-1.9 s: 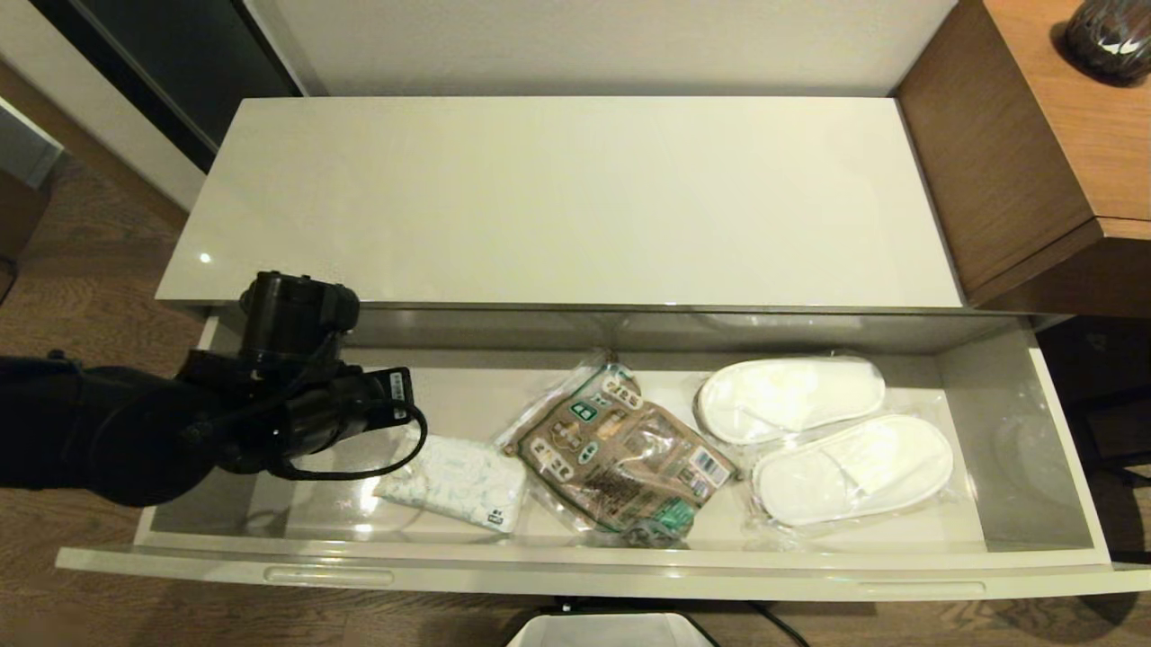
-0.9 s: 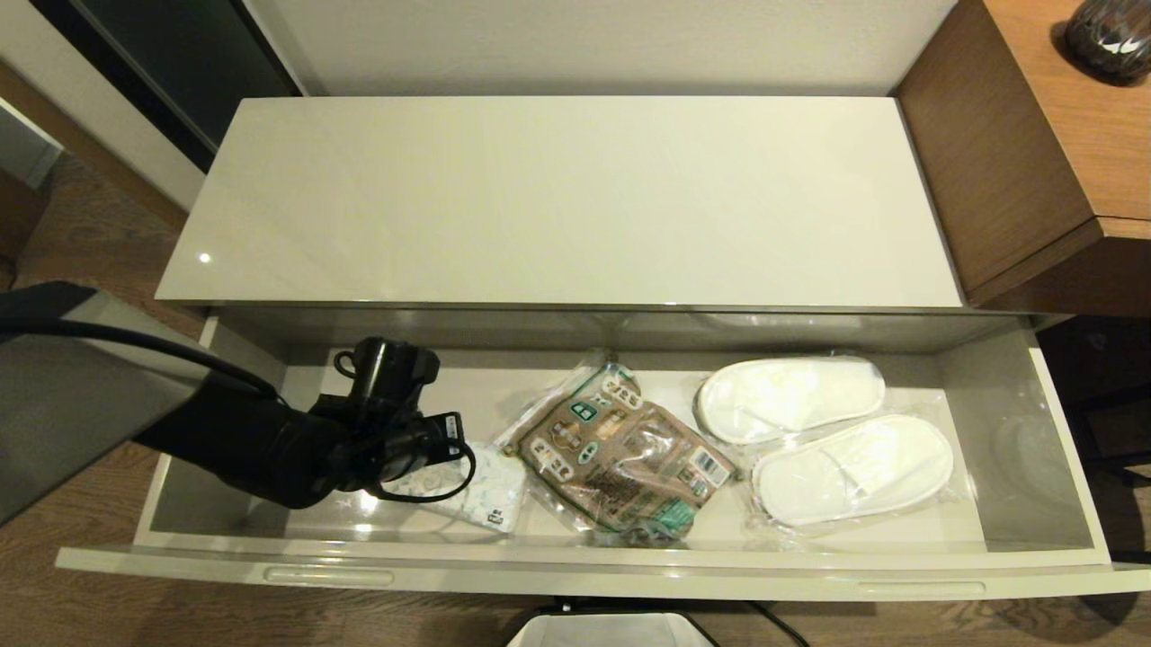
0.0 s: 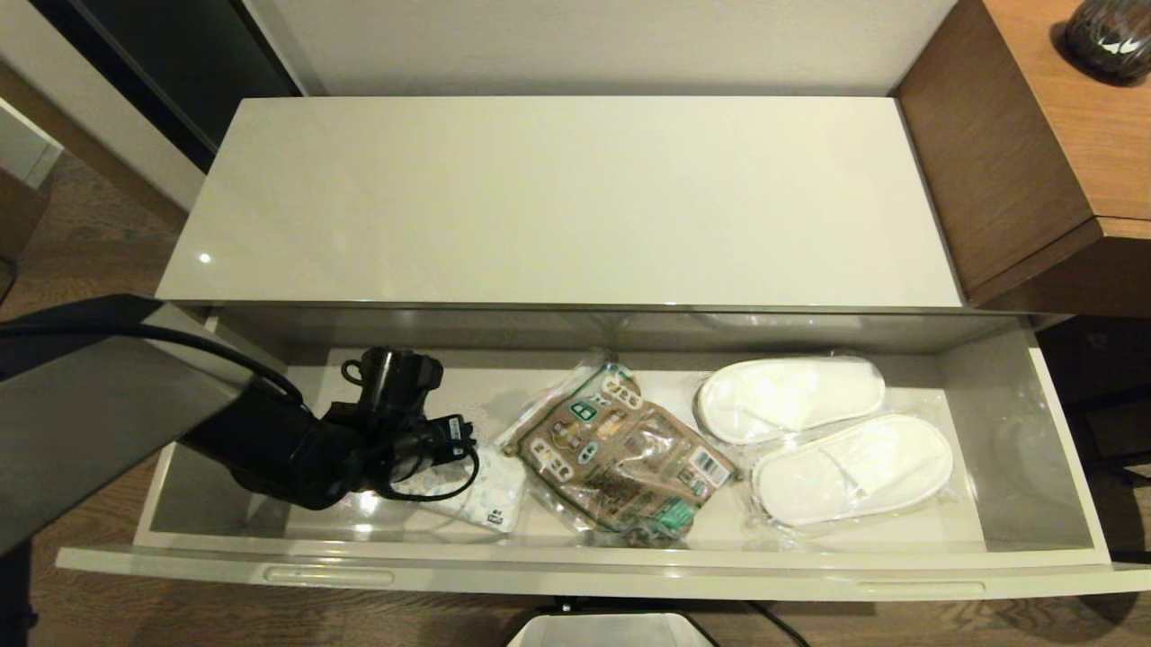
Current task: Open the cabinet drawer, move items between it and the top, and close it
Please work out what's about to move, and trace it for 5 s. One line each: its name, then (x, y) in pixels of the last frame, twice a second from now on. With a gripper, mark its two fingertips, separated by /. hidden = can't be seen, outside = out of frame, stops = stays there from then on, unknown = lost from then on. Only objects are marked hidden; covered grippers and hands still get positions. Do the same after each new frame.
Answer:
robot's left gripper: (414, 452)/(480, 438) (413, 457)/(478, 429) (406, 461)/(468, 427) (395, 462)/(456, 425) (386, 473)/(445, 434) (388, 485)/(444, 445) (377, 488)/(439, 454) (375, 484)/(443, 459) (374, 483)/(444, 463) (395, 485)/(429, 475) (401, 493)/(429, 484)

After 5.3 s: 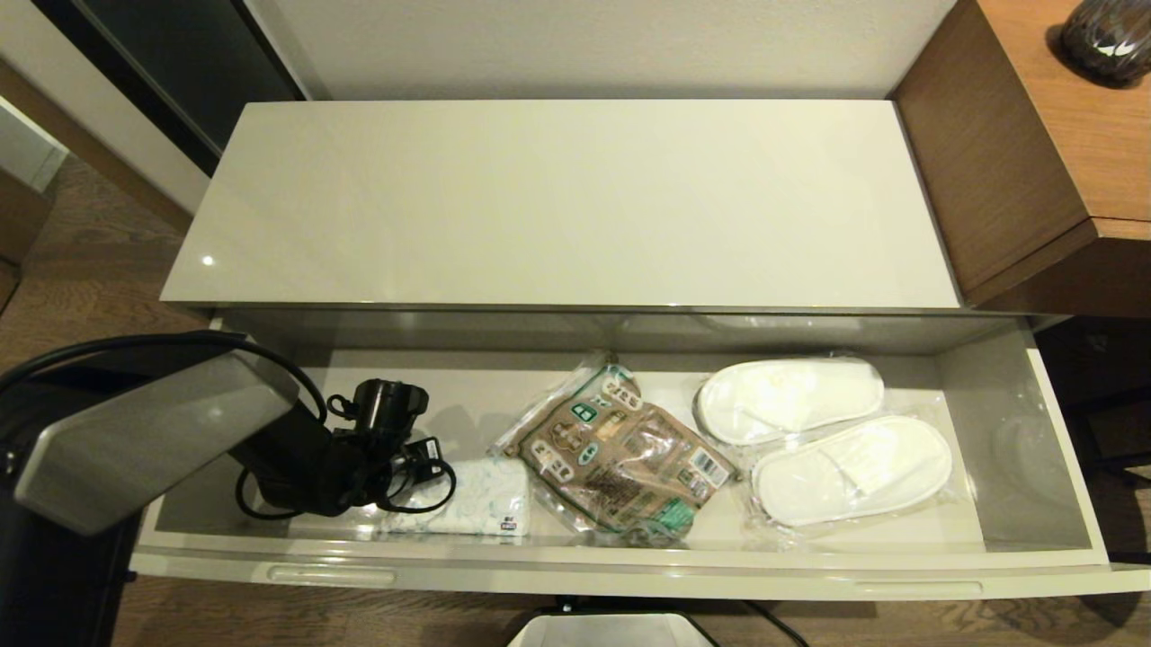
white tissue pack: (453, 498) (454, 498) (457, 498) (430, 457) (404, 417) (380, 372) (360, 338) (343, 323) (316, 302) (296, 286) (332, 305)
robot's left gripper: (401, 495)/(429, 486) (401, 493)/(429, 485) (409, 470)/(415, 468) (389, 402)/(392, 401) (369, 358)/(373, 357) (354, 338)/(357, 337) (328, 324)/(332, 323) (303, 295)/(307, 294) (265, 268)/(269, 266) (241, 249)/(246, 247) (230, 196)/(234, 194)

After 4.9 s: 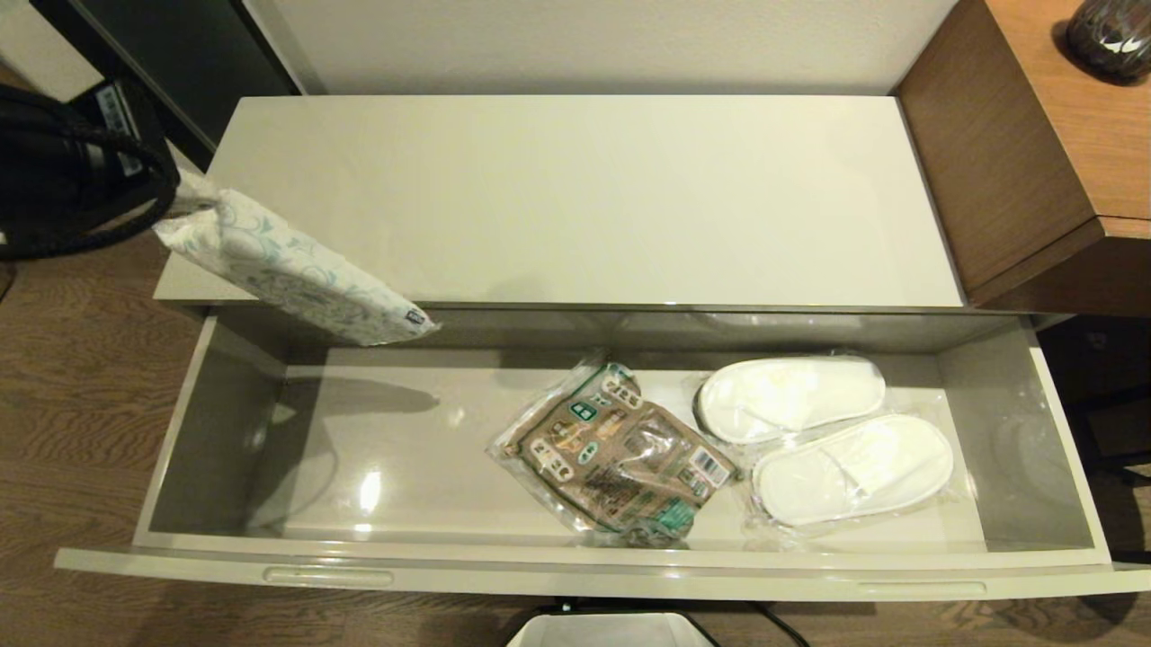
white tissue pack: (291, 266) (445, 412) (455, 422) stops
robot's left gripper: (230, 214)/(234, 212) (261, 131)/(265, 129) (352, 289)/(356, 288) (379, 430)/(382, 429) (412, 433)/(436, 422) (424, 416)/(472, 388) (424, 416)/(480, 380) (424, 401)/(479, 361) (416, 403)/(469, 360) (396, 415)/(450, 372) (387, 427)/(442, 384)

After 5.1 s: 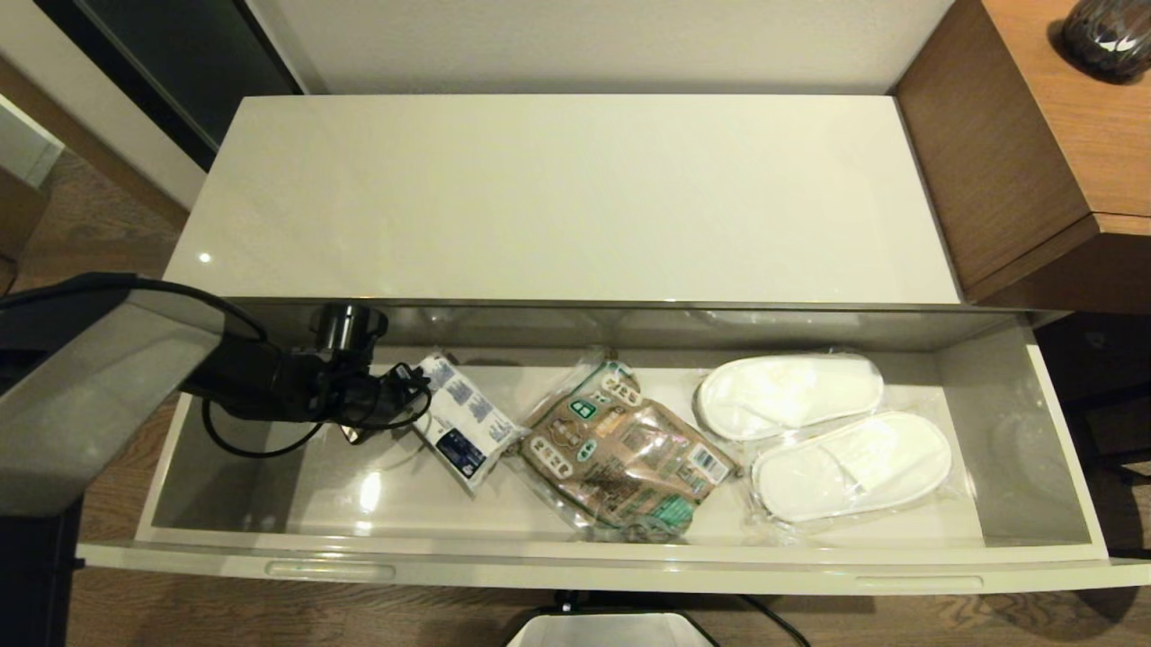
robot's left gripper: (385, 430)/(440, 388) (383, 437)/(441, 398) (398, 439)/(459, 404) (426, 446)/(488, 414) (432, 451)/(493, 418) (433, 445)/(494, 411) (431, 439)/(491, 405) (423, 436)/(483, 401) stops

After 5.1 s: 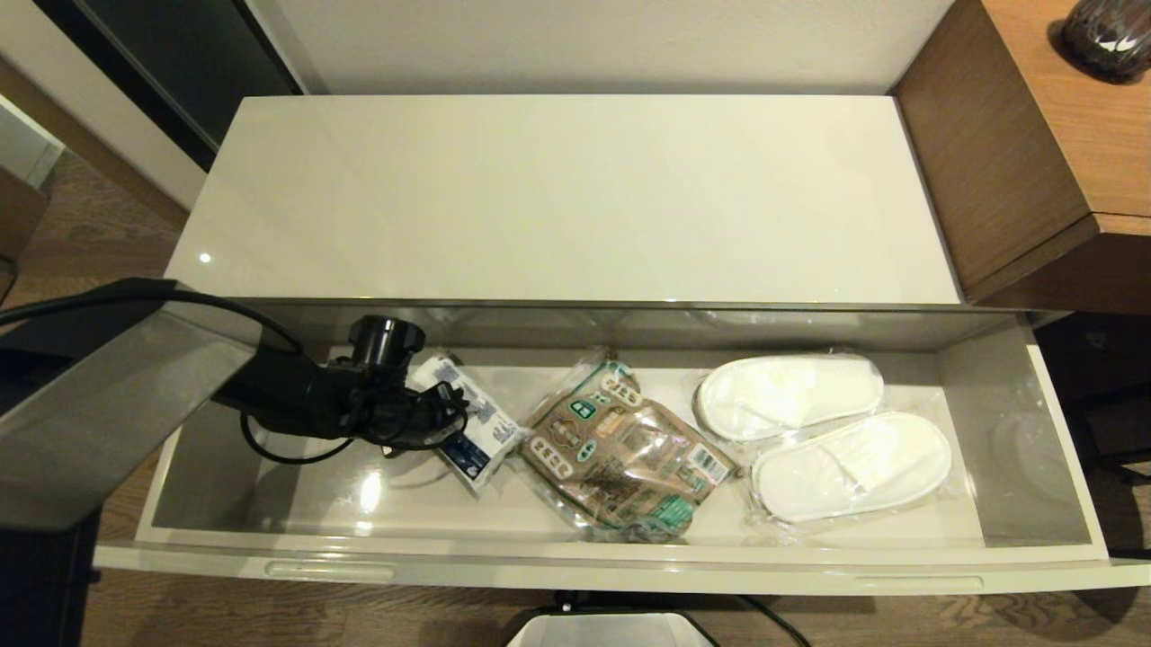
white tissue pack: (459, 422) (462, 419) (462, 419) (458, 414) (446, 399) (396, 364) (339, 329) (279, 294) (298, 217) (375, 168) (437, 212)
robot's left gripper: (426, 442)/(482, 410) (445, 430)/(462, 420) (451, 427)/(458, 423) (449, 422)/(456, 419) (432, 392)/(439, 388) (382, 342)/(391, 336) (329, 308)/(339, 302) (272, 256)/(283, 248) (286, 180)/(297, 173) (382, 141)/(392, 137) (420, 201)/(443, 197)

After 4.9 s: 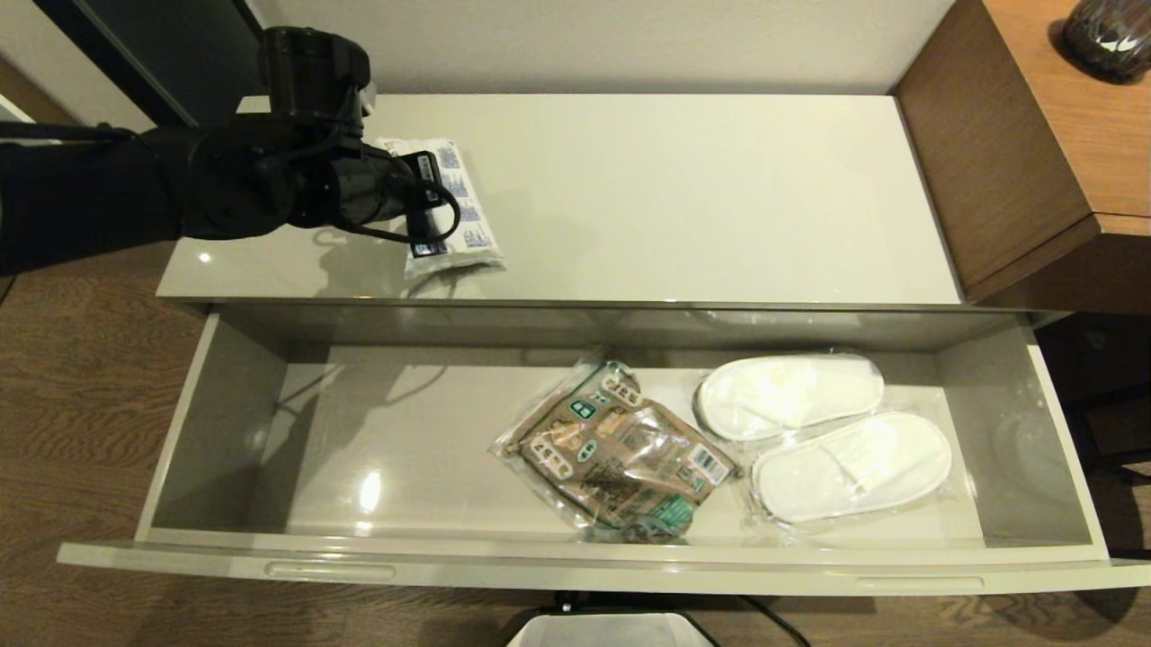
robot's left gripper: (422, 196)/(437, 193) (392, 194)/(449, 182) (314, 202)/(367, 194) (65, 296)/(71, 296) outside outside outside outside outside outside (269, 642)/(273, 641)

